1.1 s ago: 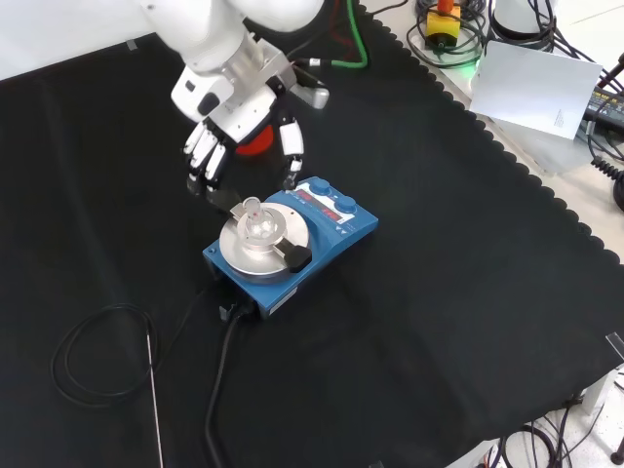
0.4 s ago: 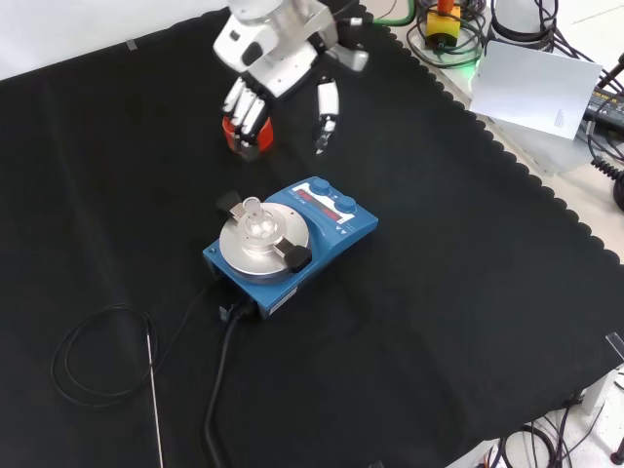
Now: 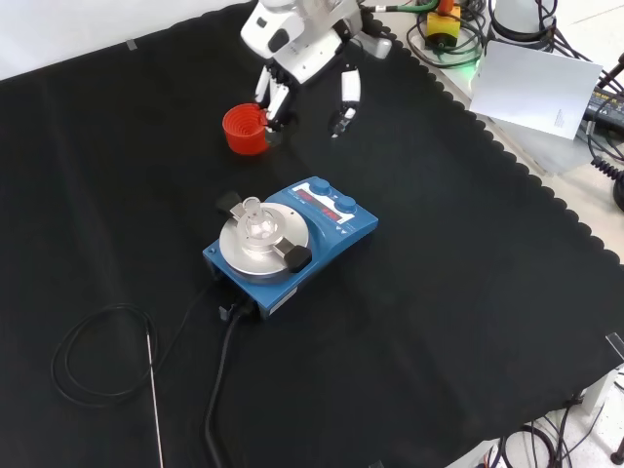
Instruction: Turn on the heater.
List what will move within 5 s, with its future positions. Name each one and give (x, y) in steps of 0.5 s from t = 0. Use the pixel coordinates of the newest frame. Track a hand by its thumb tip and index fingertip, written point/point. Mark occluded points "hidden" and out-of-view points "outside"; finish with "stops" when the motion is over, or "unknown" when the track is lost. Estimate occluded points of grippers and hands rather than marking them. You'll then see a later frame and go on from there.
robot hand: (334, 137)/(273, 141) (380, 137)/(321, 147) (400, 136)/(345, 155) (399, 143)/(342, 166) (398, 154)/(339, 180) (393, 161)/(338, 188) (392, 166)/(339, 194) (390, 168)/(339, 196) (389, 170)/(339, 198) stops

